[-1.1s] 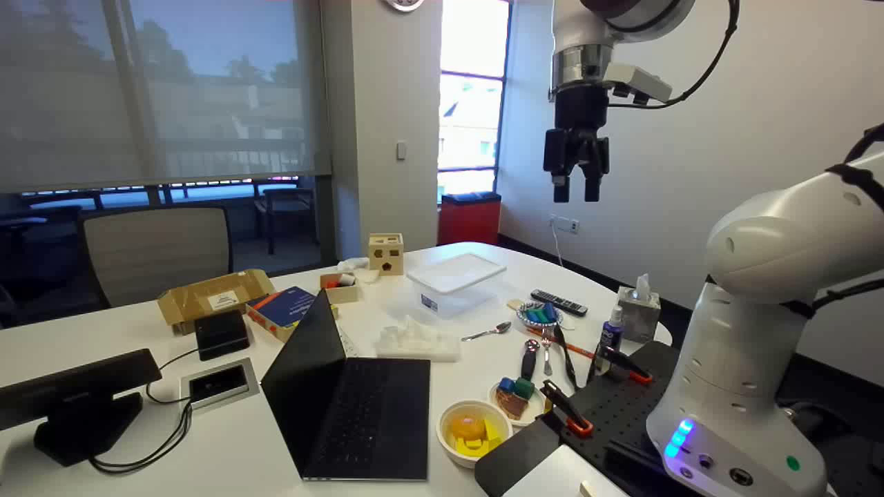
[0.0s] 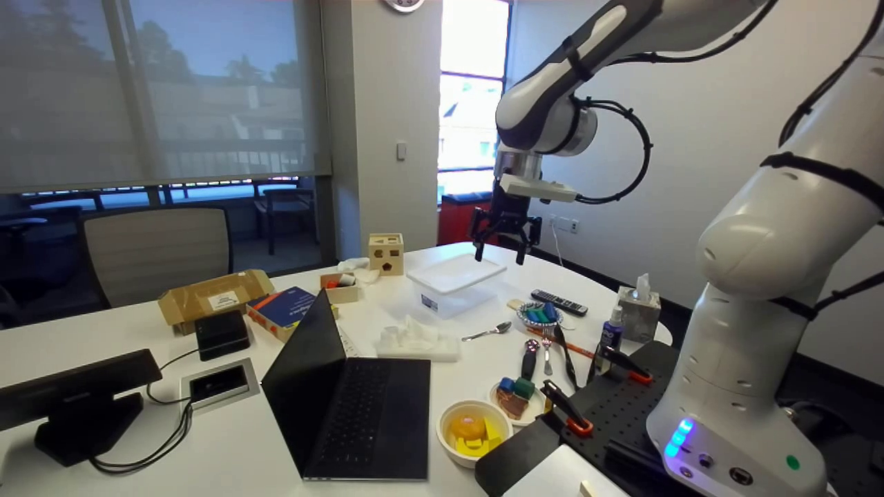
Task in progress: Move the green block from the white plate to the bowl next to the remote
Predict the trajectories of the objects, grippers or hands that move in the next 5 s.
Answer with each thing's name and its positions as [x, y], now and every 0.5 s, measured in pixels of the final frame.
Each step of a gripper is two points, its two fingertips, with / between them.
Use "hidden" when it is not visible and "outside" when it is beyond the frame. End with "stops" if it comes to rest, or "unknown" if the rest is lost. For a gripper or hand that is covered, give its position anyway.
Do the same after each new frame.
green block: [524, 389] [524, 389] [524, 389] [524, 389] [522, 388] [520, 387] [520, 377] [533, 318] [544, 282] [543, 287] [538, 307]
gripper: [517, 262]/[480, 259] [520, 327]/[483, 319] [529, 362]/[493, 352] [537, 377]/[503, 366] [542, 390]/[509, 378] [533, 392]/[518, 385] [528, 385]/[512, 378] [540, 324]/[525, 317] [556, 277]/[542, 273] [547, 291]/[534, 288] [546, 301]/[533, 299]

